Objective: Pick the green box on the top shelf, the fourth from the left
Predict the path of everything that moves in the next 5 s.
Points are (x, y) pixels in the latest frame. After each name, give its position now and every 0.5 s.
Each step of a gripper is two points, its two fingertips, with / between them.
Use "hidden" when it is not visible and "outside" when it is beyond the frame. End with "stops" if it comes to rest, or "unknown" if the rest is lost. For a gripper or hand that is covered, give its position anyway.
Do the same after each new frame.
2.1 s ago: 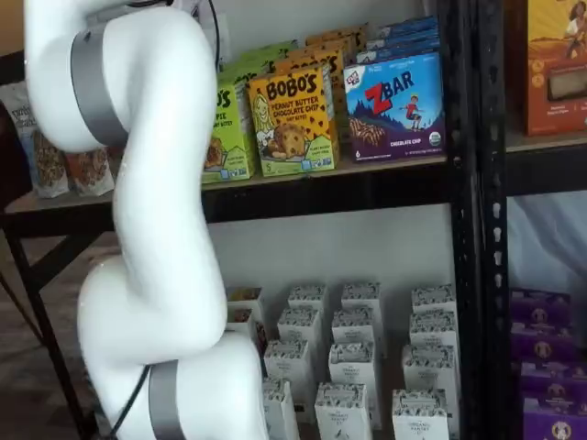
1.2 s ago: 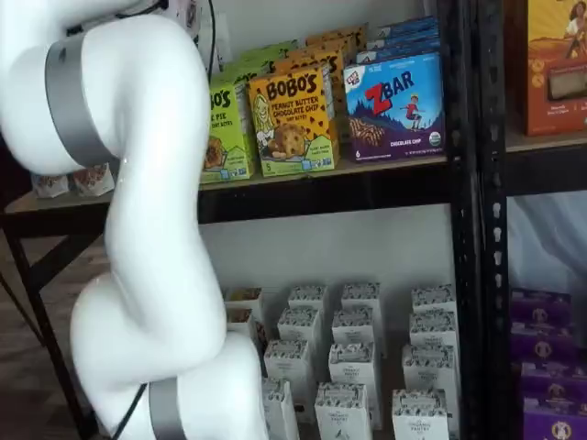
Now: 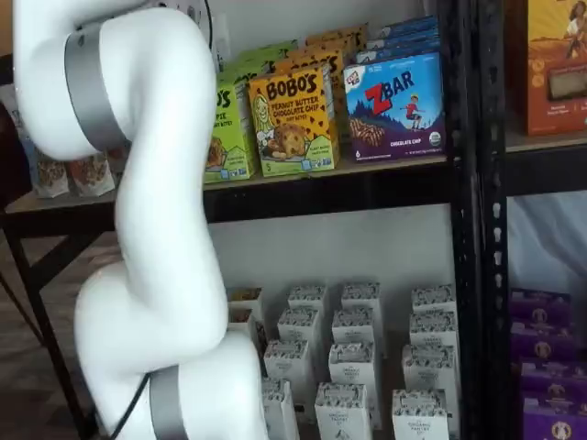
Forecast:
robot gripper: (169, 99)/(207, 84) (176, 102)/(211, 87) (182, 105)/(213, 91) (187, 109)/(215, 94) (192, 113)/(216, 99) (194, 115)/(216, 102) (196, 115)/(216, 104) (197, 115)/(215, 105) stops

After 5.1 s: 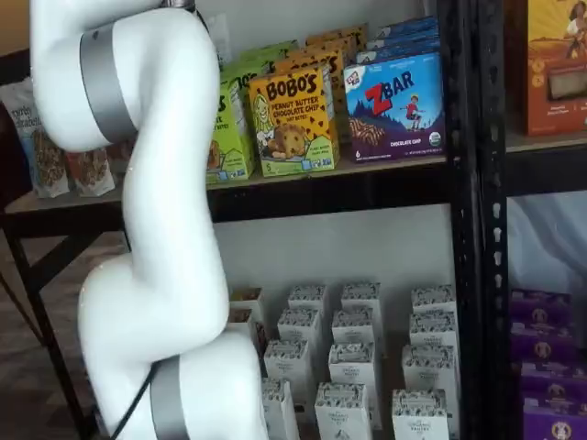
green Bobo's box: (214, 133) (213, 133) (209, 133) (205, 133) hidden hidden hidden hidden (168, 113) (168, 116) (168, 119)
robot gripper: (199, 114)/(211, 107) (198, 114)/(210, 107) (195, 113)/(207, 107) (187, 110)/(200, 103) (177, 104)/(190, 98) (167, 99)/(181, 92) (159, 94)/(174, 88) (155, 92)/(170, 86) (152, 92)/(168, 85) (152, 94)/(168, 88) (152, 97)/(168, 91)

